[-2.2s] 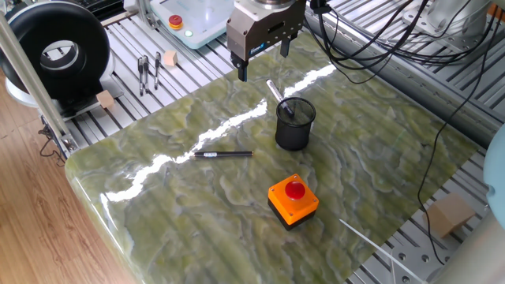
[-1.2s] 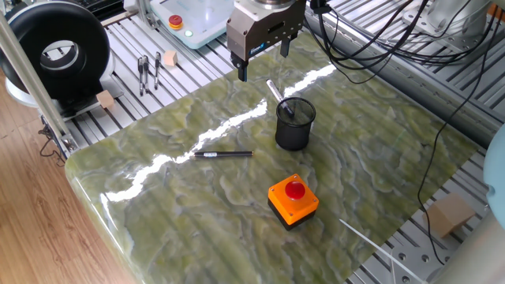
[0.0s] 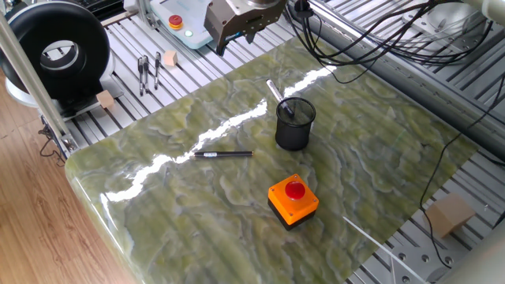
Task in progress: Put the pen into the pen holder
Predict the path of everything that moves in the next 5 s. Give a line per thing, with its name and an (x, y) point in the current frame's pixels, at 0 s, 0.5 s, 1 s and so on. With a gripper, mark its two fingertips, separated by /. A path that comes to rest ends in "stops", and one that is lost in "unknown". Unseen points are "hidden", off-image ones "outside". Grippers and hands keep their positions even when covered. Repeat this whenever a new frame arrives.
gripper: (233, 45)/(235, 44) (231, 44)/(234, 43) (232, 45)/(235, 44) (244, 49)/(247, 48) (251, 57)/(253, 56) (251, 57)/(254, 56) (250, 57)/(253, 56) (251, 58)/(253, 57) (246, 57)/(249, 56) stops

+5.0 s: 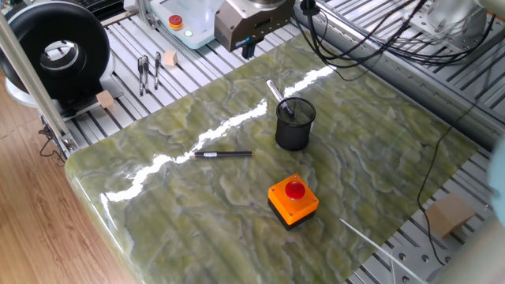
gripper: (246, 54)/(249, 53) (229, 46)/(231, 45) (222, 67)/(224, 66) (226, 90)/(228, 89) (227, 94)/(229, 93) (224, 89)/(226, 88) (218, 81)/(220, 80) (214, 80)/(217, 79) (234, 74)/(236, 73) (260, 72)/(262, 71) (266, 73)/(268, 72)

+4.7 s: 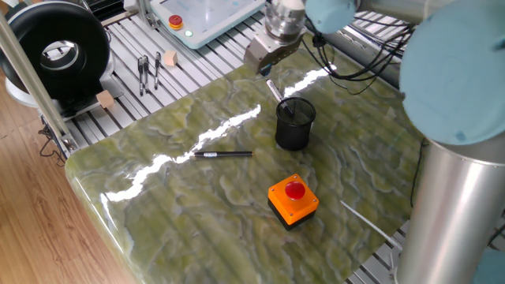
gripper: (264, 73)/(266, 71) (266, 73)/(268, 72) (266, 75)/(268, 74) (259, 73)/(266, 71) (264, 73)/(271, 71) (260, 78)/(275, 74) (261, 81)/(275, 77) (265, 83)/(272, 81) stops

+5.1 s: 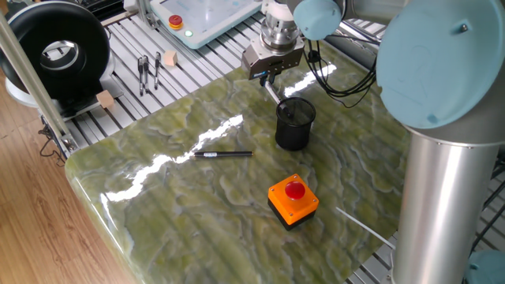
white marker pen with black cap: (279, 99) (279, 99) (279, 99) (280, 97) (279, 93) (273, 78) (266, 64) (260, 58) (253, 53) (256, 53) (264, 58)
gripper: (263, 83)/(271, 81) (266, 83)/(268, 82) (267, 83)/(269, 82) (268, 81)/(270, 80) (266, 75)/(268, 74) (261, 61)/(263, 60) (249, 43)/(251, 42) (235, 32)/(238, 31) (227, 27)/(229, 26) (235, 29)/(237, 28) (243, 33)/(245, 32)

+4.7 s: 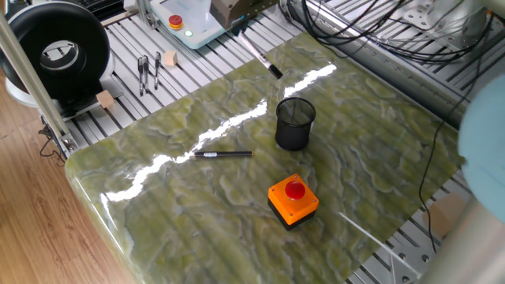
white marker pen with black cap: (260, 55) (266, 60) (273, 65) (269, 72) (274, 76) (279, 80) (278, 81) (278, 80) (284, 79) stops
gripper: (237, 31)/(240, 29) (245, 33)/(247, 32) (248, 41)/(251, 40) (245, 47)/(247, 46) (249, 52)/(251, 51) (255, 58)/(257, 57) (255, 58)/(257, 57) (254, 56)/(256, 55) (262, 56)/(264, 55) (267, 58)/(270, 57) (264, 60)/(267, 59)

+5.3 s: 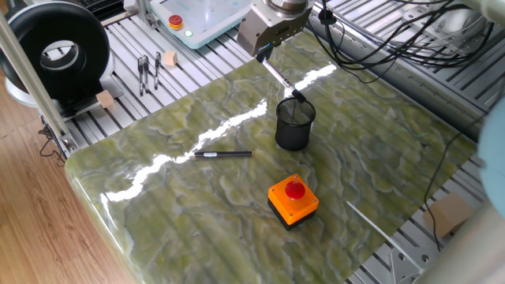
white marker pen with black cap: (283, 80) (282, 74) (274, 62) (276, 66) (275, 77) (276, 83) (279, 89) stops
gripper: (261, 57)/(263, 56) (259, 48)/(261, 47) (251, 33)/(253, 32) (252, 33)/(254, 32) (251, 45)/(253, 44) (252, 52)/(254, 51) (256, 59)/(257, 58) stops

